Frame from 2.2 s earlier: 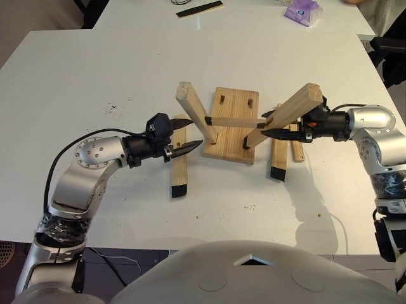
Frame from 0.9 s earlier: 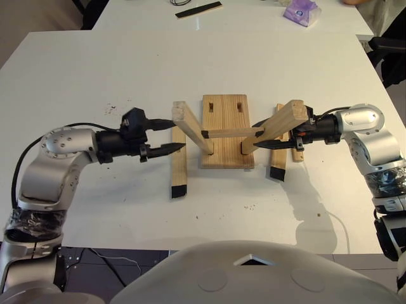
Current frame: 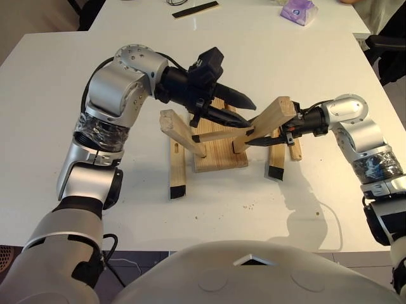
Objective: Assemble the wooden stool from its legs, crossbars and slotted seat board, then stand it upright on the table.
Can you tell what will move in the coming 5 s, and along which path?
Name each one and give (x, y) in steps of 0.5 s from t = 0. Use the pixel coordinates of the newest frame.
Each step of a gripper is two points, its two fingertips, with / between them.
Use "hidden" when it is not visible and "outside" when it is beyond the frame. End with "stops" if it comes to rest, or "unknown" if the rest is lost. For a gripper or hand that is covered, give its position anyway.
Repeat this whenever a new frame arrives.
slotted wooden seat board: (218, 132) (214, 132) (215, 132) (216, 131) (219, 130) (223, 126) (227, 122) (223, 126) (220, 129) (224, 130) (224, 130)
wooden stool leg: (184, 135) (180, 134) (181, 133) (181, 132) (184, 128) (189, 122) (194, 115) (187, 120) (181, 123) (182, 118) (183, 117)
wooden stool leg: (263, 125) (258, 124) (259, 125) (260, 126) (262, 124) (264, 119) (267, 113) (262, 118) (257, 122) (257, 129) (258, 128)
short wooden crossbar: (223, 135) (218, 134) (219, 134) (220, 134) (222, 131) (226, 126) (230, 120) (223, 124) (218, 128) stops
left gripper: (256, 108)/(251, 125) (247, 128)/(242, 142) (219, 135)/(219, 151) (192, 141)/(196, 160) (178, 142)/(186, 161) (185, 135)/(194, 151) (192, 127)/(203, 141) (188, 129)/(199, 147) (182, 132)/(194, 153) (173, 138)/(184, 165) (188, 141)/(203, 165)
right gripper: (246, 123)/(245, 143) (242, 121)/(241, 142) (242, 123)/(242, 142) (241, 124)/(242, 143) (242, 123)/(244, 141) (246, 119)/(246, 136) (249, 114)/(249, 130) (244, 118)/(244, 135) (240, 122)/(242, 140) (244, 124)/(247, 148) (266, 118)/(264, 141)

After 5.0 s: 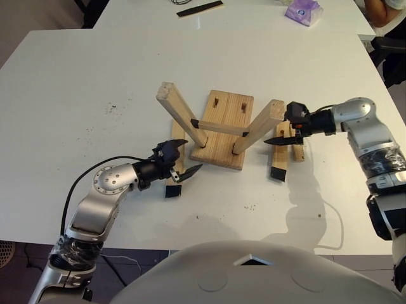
slotted wooden seat board: (224, 130) (224, 130) (224, 130) (226, 130) (239, 134) (238, 133) (238, 132) (236, 136) (227, 160) (225, 165) (225, 161)
wooden stool leg: (183, 117) (184, 117) (184, 117) (186, 113) (199, 92) (204, 84) (210, 76) (212, 74) (198, 96) (195, 100) (209, 96)
wooden stool leg: (258, 128) (259, 128) (259, 128) (254, 130) (232, 139) (219, 129) (205, 118) (191, 117) (170, 148) (166, 155) (172, 138)
short wooden crossbar: (219, 128) (220, 128) (220, 128) (219, 126) (214, 118) (212, 109) (210, 100) (205, 98) (190, 125) (187, 130) (195, 121)
wooden stool leg: (176, 155) (169, 151) (165, 150) (161, 148) (154, 145) stops
wooden stool leg: (280, 142) (303, 132) (307, 134) (310, 135) stops
short wooden crossbar: (296, 141) (315, 139) hidden hidden (324, 140) stops
left gripper: (188, 141)/(203, 165) (173, 145)/(188, 167) (194, 150)/(207, 174) (203, 145)/(215, 171) (161, 105)/(179, 124) (164, 109)/(181, 129) (167, 113)/(183, 134) (168, 113)/(184, 134) (158, 99)/(179, 120) (161, 130)/(182, 154) (168, 146)/(189, 171)
right gripper: (266, 118)/(264, 141) (293, 119)/(289, 137) (268, 101)/(261, 119) (248, 95)/(242, 113) (254, 132)/(261, 152) (257, 121)/(261, 140) (261, 109)/(261, 128) (262, 103)/(259, 123) (253, 120)/(253, 140) (259, 119)/(256, 138) (260, 121)/(257, 140)

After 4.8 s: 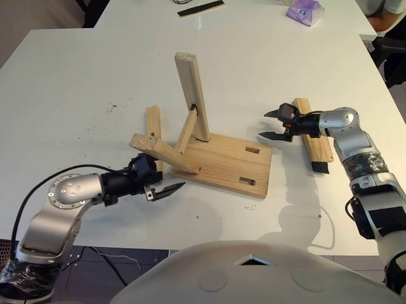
slotted wooden seat board: (225, 165) (226, 156) (225, 151) stops
wooden stool leg: (195, 100) (230, 91) (253, 86) stops
wooden stool leg: (166, 155) (180, 114) (189, 89) stops
short wooden crossbar: (187, 130) (208, 108) (221, 94) stops
wooden stool leg: (154, 145) (153, 145) (149, 146) (140, 147) (138, 147) (138, 147) (142, 147) (147, 146) (152, 146) stops
wooden stool leg: (310, 135) (310, 135) (310, 135) (310, 135) (309, 135) (306, 135) (304, 135) stops
short wooden crossbar: (324, 140) (324, 140) (324, 140) (324, 140) (322, 140) (320, 139) (299, 124) (274, 106) (248, 87) (222, 89) (214, 92)
left gripper: (164, 156)/(186, 182) (174, 132)/(193, 155) (167, 123)/(186, 142) (134, 136)/(158, 151) (128, 132)/(155, 145) (123, 120)/(152, 134) (141, 108)/(168, 129) (164, 96)/(188, 126) (187, 85)/(208, 123) (213, 71)/(229, 97) (226, 84)/(232, 102)
right gripper: (264, 115)/(259, 134) (255, 130)/(255, 149) (274, 129)/(270, 148) (333, 107)/(313, 122) (348, 126)/(329, 130) (330, 139)/(319, 142) (308, 127)/(299, 133) (284, 109)/(277, 120) (260, 91)/(254, 106) (238, 93)/(236, 113) (229, 96)/(227, 118)

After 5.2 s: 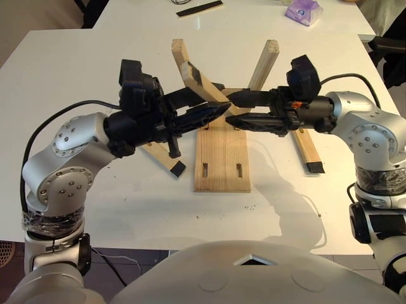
wooden stool leg: (153, 146) (153, 146) (153, 146) (153, 147) (155, 146) (156, 145) (159, 147) stops
short wooden crossbar: (213, 94) (160, 111) (130, 124) (134, 130) (142, 128) (142, 128) (144, 131) (146, 133) (146, 133) (147, 131) (149, 132)
left gripper: (224, 86)/(231, 104) (167, 105)/(175, 117) (133, 119)/(141, 127) (136, 124)/(145, 131) (143, 124)/(151, 131) (143, 124)/(152, 130) (147, 135)/(159, 142) (124, 106)/(139, 116) (125, 79)/(143, 88) (116, 36)/(139, 45) (116, 51)/(138, 62)
right gripper: (226, 97)/(225, 119) (241, 98)/(237, 116) (248, 99)/(242, 114) (245, 98)/(240, 112) (243, 100)/(237, 114) (240, 102)/(235, 116) stops

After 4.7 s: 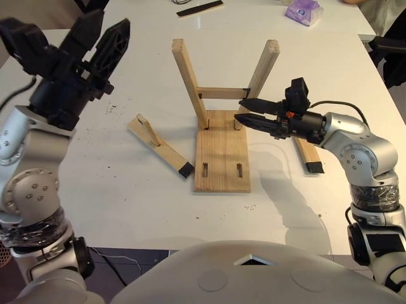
wooden stool leg: (160, 149) (161, 148) (161, 148) (161, 148) (170, 144) (173, 143) (172, 141) (149, 103) (171, 57) (258, 80) (268, 87)
short wooden crossbar: (148, 130) (149, 133) (150, 135) (150, 136) (161, 125) (164, 123) (163, 121) (125, 87) (108, 42) (173, 56) (194, 65)
left gripper: (101, 9)/(128, 19) (126, 79)/(145, 90) (150, 148)/(163, 161) (181, 156)/(193, 169) (163, 163)/(173, 178) (154, 150)/(169, 165) (157, 150)/(171, 160) (138, 120)/(152, 124) (144, 91)/(162, 101) (206, 112)/(223, 138) (198, 123)/(212, 146)
right gripper: (239, 102)/(234, 115) (241, 103)/(236, 116) (243, 105)/(237, 117) (237, 108)/(232, 120) (236, 110)/(230, 122) (235, 112)/(229, 125) (235, 113)/(228, 126) (238, 106)/(231, 119) (245, 95)/(240, 115) (251, 100)/(247, 126) (258, 96)/(250, 115)

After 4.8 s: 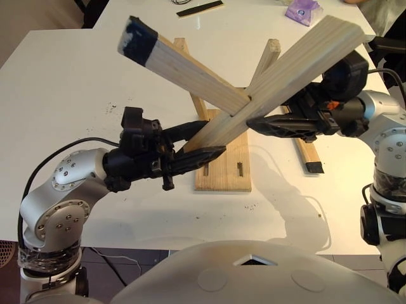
wooden stool leg: (256, 86) (256, 86) (256, 86) (253, 83) (249, 81) (246, 80) (243, 79) stops
wooden stool leg: (192, 85) (192, 85) (192, 85) (190, 81) (187, 80) (185, 83) (182, 85) stops
short wooden crossbar: (224, 92) (224, 92) (224, 92) (221, 89) (218, 87) (216, 87) stops
wooden stool leg: (263, 92) (275, 79) (280, 113) (276, 139) (272, 139) (270, 138) (269, 138) (269, 137) (271, 135) stops
wooden stool leg: (302, 136) (302, 136) (302, 136) (302, 136) (302, 136) (302, 136) (302, 136) (302, 135) (303, 135) (307, 122) (316, 91)
short wooden crossbar: (185, 69) (207, 58) (225, 105) (231, 138) (230, 140) (228, 144) (226, 147) (227, 147) (229, 146) stops
left gripper: (211, 122)/(226, 149) (178, 125)/(192, 141) (164, 128)/(178, 140) (165, 127)/(180, 138) (169, 128)/(183, 139) (172, 131)/(187, 143) (176, 135)/(190, 146) (171, 137)/(185, 147) (164, 139)/(179, 147) (156, 129)/(173, 136) (147, 100)/(168, 108)
right gripper: (254, 101)/(246, 123) (264, 87)/(257, 104) (271, 116)/(265, 133) (269, 138)/(265, 155) (265, 138)/(261, 155) (264, 139)/(260, 157) (262, 139)/(259, 158) (279, 137)/(271, 154) (302, 135)/(286, 149) (319, 125)/(299, 136) (328, 104)/(309, 109)

